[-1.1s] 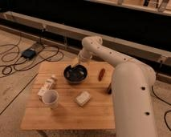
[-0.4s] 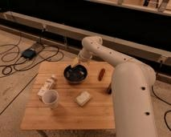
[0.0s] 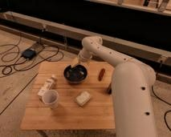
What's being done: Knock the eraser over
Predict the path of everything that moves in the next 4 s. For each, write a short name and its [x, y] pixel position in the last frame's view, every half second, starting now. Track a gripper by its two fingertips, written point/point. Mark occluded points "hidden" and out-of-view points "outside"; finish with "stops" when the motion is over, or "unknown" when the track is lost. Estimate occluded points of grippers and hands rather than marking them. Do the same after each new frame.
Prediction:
robot gripper: [72, 67]/[88, 66] [72, 67]/[88, 66] [73, 67]/[90, 66] [82, 67]/[98, 66] [92, 69]/[109, 69] [96, 74]/[116, 74] [97, 77]/[117, 77] [94, 78]/[114, 78] [92, 79]/[112, 80]

